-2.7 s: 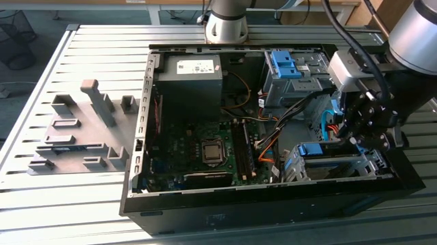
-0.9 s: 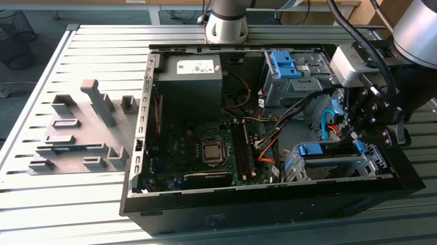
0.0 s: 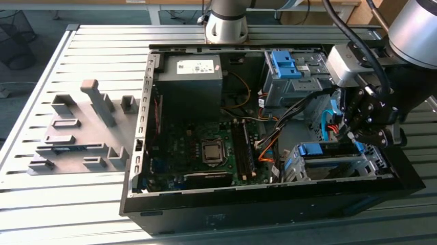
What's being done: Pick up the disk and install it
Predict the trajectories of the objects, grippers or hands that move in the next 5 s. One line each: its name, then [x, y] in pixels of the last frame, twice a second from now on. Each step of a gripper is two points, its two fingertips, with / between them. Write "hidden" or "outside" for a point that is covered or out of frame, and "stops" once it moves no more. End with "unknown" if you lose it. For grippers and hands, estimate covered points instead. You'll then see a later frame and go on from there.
gripper: [345, 136]/[345, 136] [341, 137]/[341, 137] [341, 138]/[342, 138] [345, 134]/[345, 134] [347, 130]/[347, 130] [344, 129]/[344, 129] [347, 125]/[347, 125] [349, 120]/[349, 120] [347, 117]/[347, 117] [344, 113]/[344, 113] [341, 113]/[342, 113]

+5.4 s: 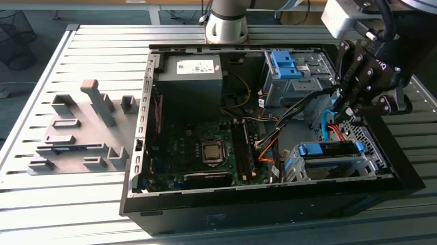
gripper: [339, 111]/[341, 114] [338, 109]/[341, 116] [336, 110]/[340, 117] [335, 113]/[338, 120] [334, 115]/[338, 122] [335, 117]/[337, 120] [335, 117]/[337, 120] [334, 116]/[336, 119] [334, 116]/[335, 119] [333, 118]/[335, 121] [333, 121]/[334, 124]

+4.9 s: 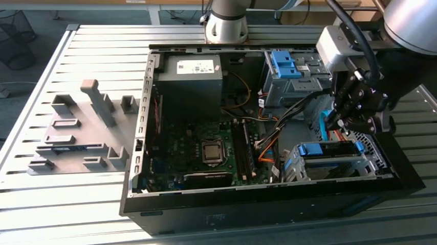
gripper: [333, 121]/[334, 124] [333, 123]/[335, 126] [333, 125]/[334, 128] [333, 131]/[334, 134] [333, 133]/[334, 136] [334, 133]/[335, 136] [334, 135]/[335, 138] stops

